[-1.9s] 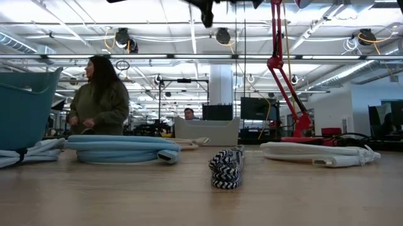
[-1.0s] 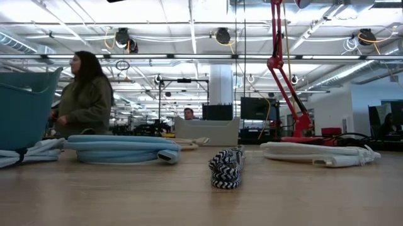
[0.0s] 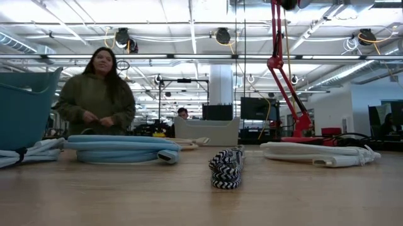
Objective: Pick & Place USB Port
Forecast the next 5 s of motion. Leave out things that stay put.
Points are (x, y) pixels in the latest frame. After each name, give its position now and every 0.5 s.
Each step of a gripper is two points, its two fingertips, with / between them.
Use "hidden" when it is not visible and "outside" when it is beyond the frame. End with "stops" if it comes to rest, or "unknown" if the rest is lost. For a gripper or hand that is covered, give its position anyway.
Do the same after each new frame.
robot's right gripper: outside outside/(273, 7) outside outside/(342, 13) outside/(374, 63) outside/(382, 101) (386, 119)/(359, 123) (372, 130)/(347, 132) (398, 134)/(350, 138) (393, 153)/(349, 152) (377, 153)/(360, 153)

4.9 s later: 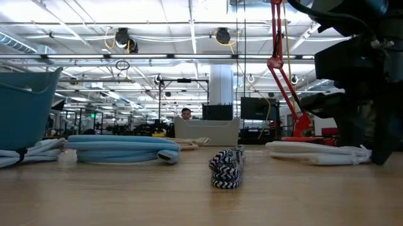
white coiled cable: (321, 153) (323, 136) (282, 60) (260, 16) (291, 12) (313, 12) (311, 7) (320, 4) (328, 1) (308, 5) (285, 8)
robot's left gripper: outside outside outside (97, 39)/(110, 35) (108, 70)/(122, 61) (201, 46)/(206, 33) (215, 9)/outside outside outside outside outside
robot's right gripper: (379, 153)/(358, 152) (358, 134)/(345, 135) (292, 34)/(284, 41) outside outside outside outside outside outside outside outside

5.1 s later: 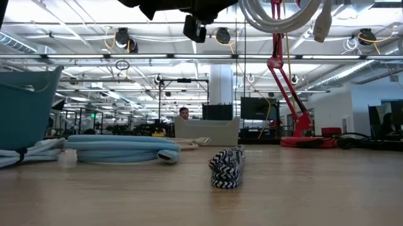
white coiled cable: (283, 6) (272, 3) hidden hidden hidden hidden hidden hidden hidden hidden hidden

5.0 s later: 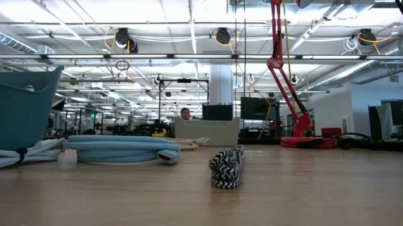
white coiled cable: hidden hidden hidden hidden hidden hidden (8, 16) (7, 65) hidden hidden hidden

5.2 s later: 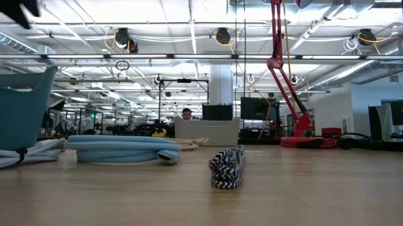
robot's left gripper: (27, 31)/(35, 20) outside outside (93, 14)/outside outside outside outside outside outside stops
robot's right gripper: outside outside outside/(212, 1) (240, 16)/(238, 37) (250, 8)/(240, 40) (253, 84)/(228, 98) (229, 111)/(212, 108) (240, 129)/(215, 123) (240, 138)/(213, 129) (251, 167)/(225, 157) (246, 165)/(236, 161)

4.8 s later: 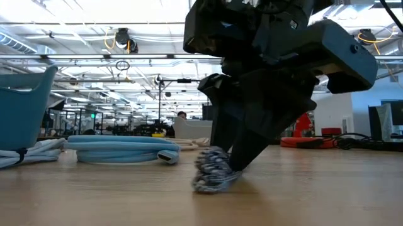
black-and-white braided cable: (220, 169) (228, 160) (229, 81) (221, 86) (213, 92) (209, 93) (208, 91) (205, 92) (202, 93) (198, 94) (201, 115)
robot's right gripper: (246, 165)/(228, 158) (240, 160)/(240, 159) (216, 71)/(216, 72) (207, 59)/(208, 59) (202, 84)/(203, 84) (205, 86)/(206, 86) (205, 87)/(205, 88) (207, 104)/(207, 104) (208, 112)/(208, 112) (195, 91)/(195, 91) (200, 116)/(200, 116)

